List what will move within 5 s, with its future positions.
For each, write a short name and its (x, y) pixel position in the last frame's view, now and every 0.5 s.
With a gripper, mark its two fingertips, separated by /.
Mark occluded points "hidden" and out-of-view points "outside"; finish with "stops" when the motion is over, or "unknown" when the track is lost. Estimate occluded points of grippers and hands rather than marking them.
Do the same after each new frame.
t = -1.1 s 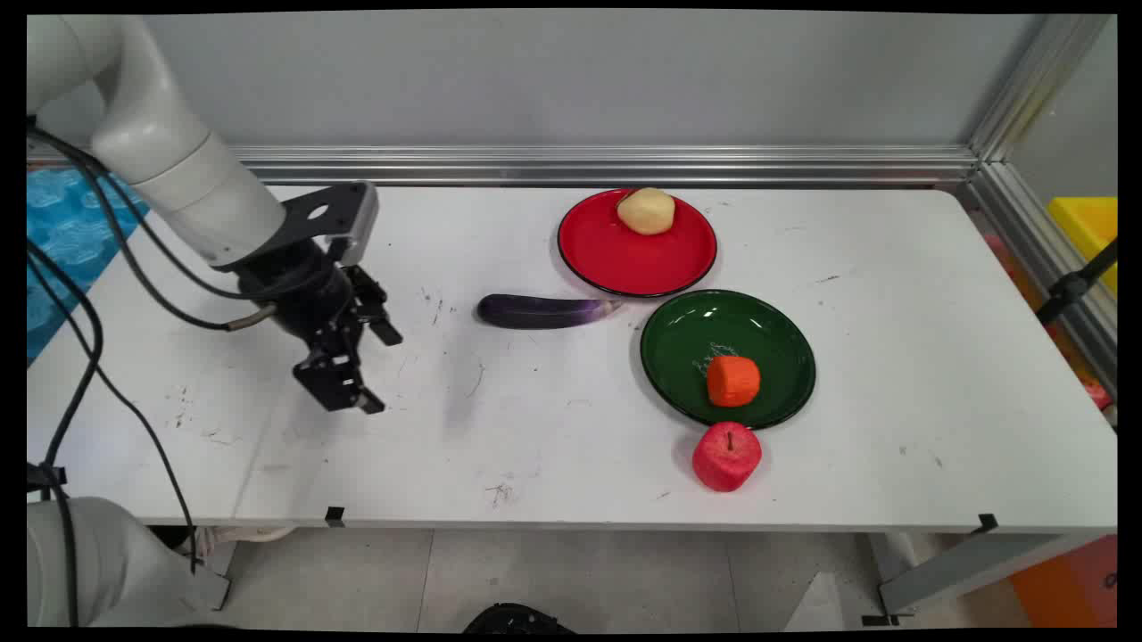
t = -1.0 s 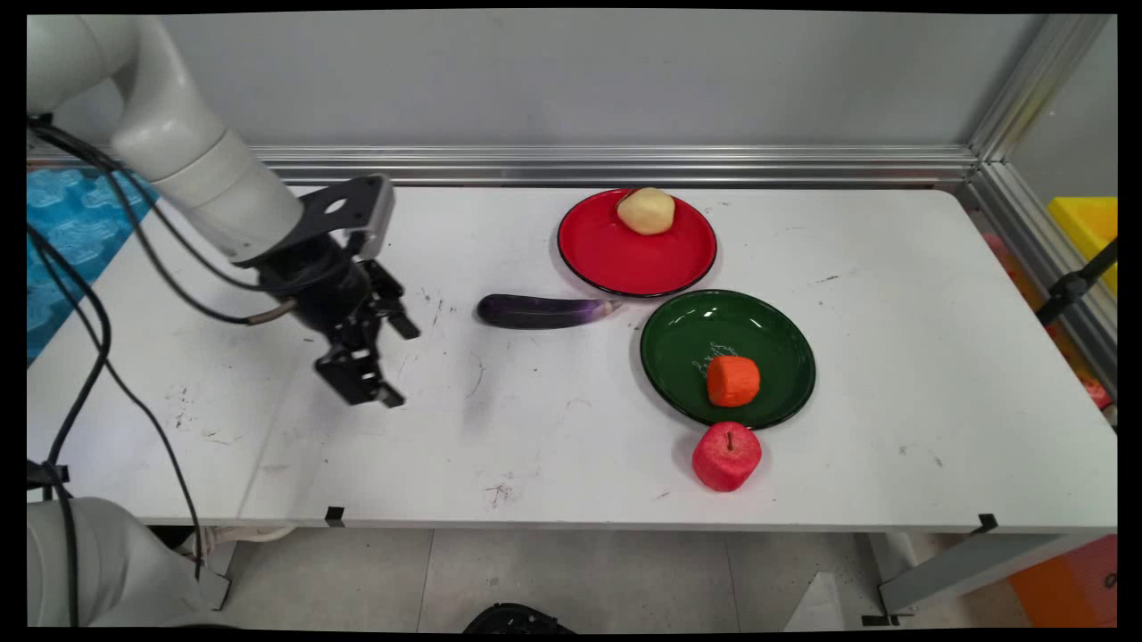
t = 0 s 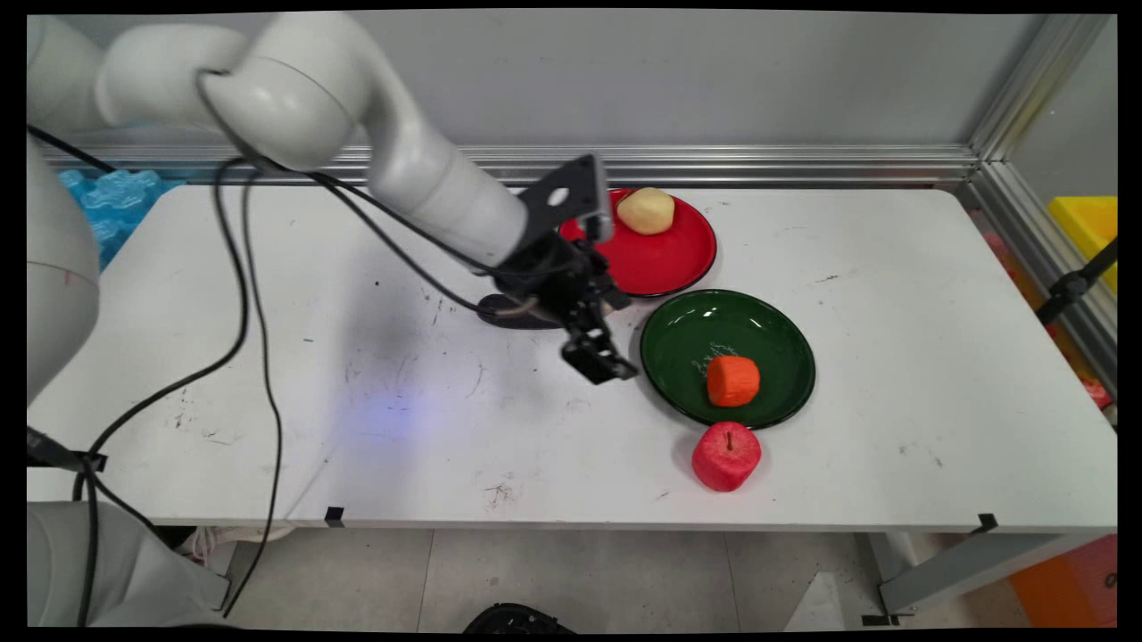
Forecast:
orange carrot piece: (733, 380) (733, 380) (733, 380) (733, 380) (735, 378) (737, 375) (735, 353) (708, 331) (633, 316) (570, 316) (547, 329)
robot gripper: (630, 373)/(626, 303) (674, 378)/(672, 313) (700, 385)/(696, 329) (727, 392)/(720, 345) (742, 394)/(735, 355) (747, 391)/(742, 358) (746, 368)/(740, 335) (716, 346)/(712, 314) (639, 332)/(638, 299) (576, 332)/(578, 300) (555, 344)/(558, 312)

